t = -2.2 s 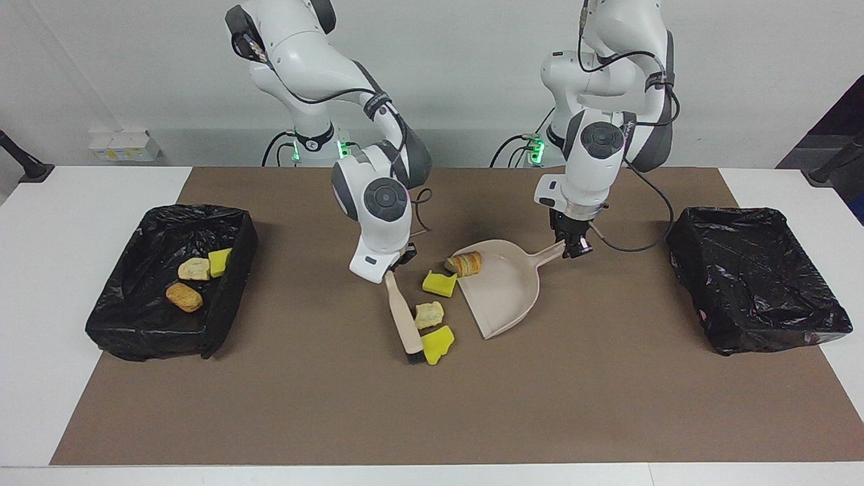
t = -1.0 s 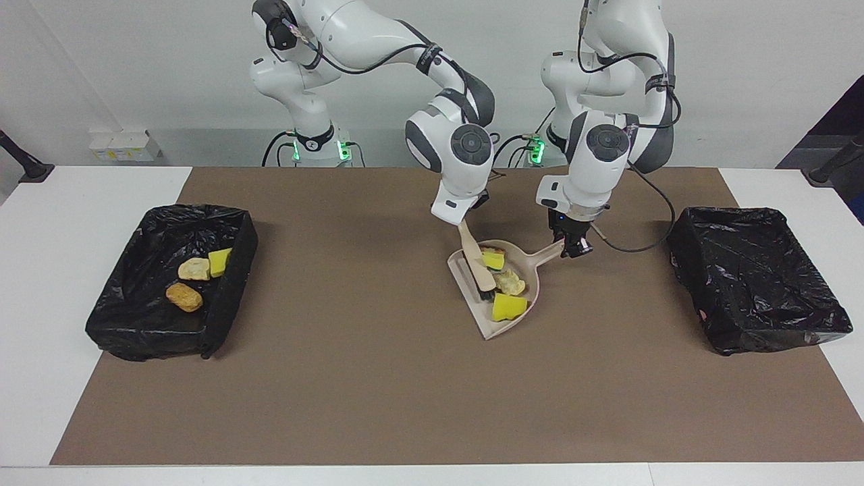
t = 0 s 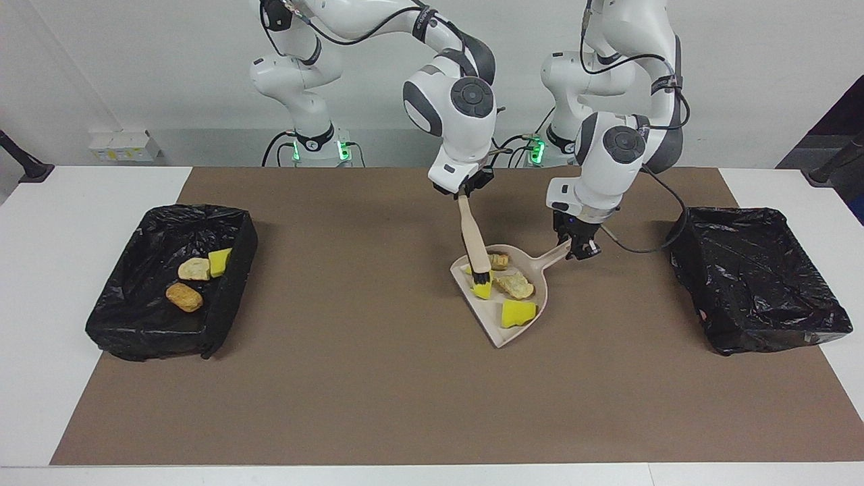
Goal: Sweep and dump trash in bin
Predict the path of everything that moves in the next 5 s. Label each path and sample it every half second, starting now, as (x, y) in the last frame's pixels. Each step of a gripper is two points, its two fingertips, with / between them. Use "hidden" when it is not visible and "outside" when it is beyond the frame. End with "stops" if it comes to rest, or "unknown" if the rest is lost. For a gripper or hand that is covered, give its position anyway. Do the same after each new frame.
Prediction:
beige hand brush: (474, 239) (466, 210) (465, 193) (464, 193) (456, 197) stops
beige dustpan: (506, 290) (568, 292) (659, 288) (768, 268) (794, 244) (798, 236) (812, 233) (821, 235) (824, 237) (806, 242) (737, 265)
yellow-green sponge piece: (481, 283) (539, 286) (628, 288) (740, 276) (762, 255) (752, 260) (746, 262) (743, 264) (743, 265) (743, 265) hidden
yellow sponge piece: (518, 313) (586, 314) (683, 309) (797, 284) (821, 259) (808, 261) (797, 265) (784, 276) stops
pale bread chunk: (514, 285) (574, 285) (662, 280) (766, 259) (794, 238) (783, 243) (764, 249) (758, 257) (760, 261) (760, 261) hidden
brown-crusted bread piece: (495, 261) (546, 262) (625, 263) (726, 252) (749, 233) (743, 229) (754, 225) (723, 231) (714, 229) stops
robot's left gripper: (561, 248)/(569, 258) (602, 245)/(612, 254) (681, 226)/(695, 234) (767, 196)/(783, 200) (805, 169)/(823, 172) (832, 165)/(849, 170) outside outside outside outside (776, 179)/(795, 184)
robot's right gripper: (455, 197)/(465, 196) (452, 170)/(462, 170) (456, 155)/(465, 155) (458, 162)/(466, 162) (450, 164)/(458, 164) (446, 167)/(455, 167) (446, 170)/(456, 170) (443, 172)/(462, 171) (401, 165)/(433, 166) (339, 158)/(379, 160) (274, 157)/(322, 163)

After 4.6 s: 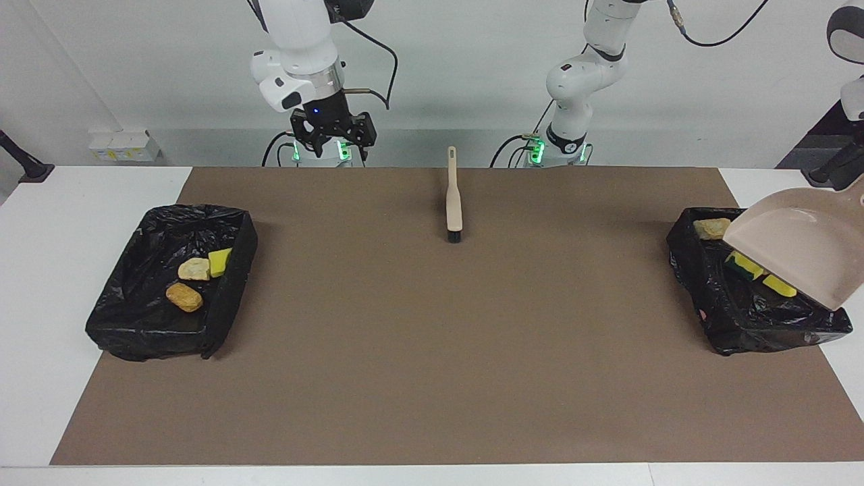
beige dustpan: (802, 243) (720, 271) (605, 301) (512, 330) (478, 323) (469, 316) stops
robot's left gripper: outside (741, 188)/(760, 193) (605, 224)/(621, 227) (508, 261)/(522, 262) (480, 256)/(493, 258) (465, 250)/(478, 252) (457, 249)/(493, 250) (517, 261)/(556, 258) (615, 236)/(657, 232) (705, 227)/(750, 225) (710, 201)/(756, 202)
robot's right gripper: (325, 156)/(366, 159) (264, 162)/(312, 168) (250, 166)/(299, 172) (246, 167)/(296, 173) (246, 167)/(296, 173) (242, 165)/(292, 171) (241, 163)/(289, 170) (229, 165)/(277, 169) stops

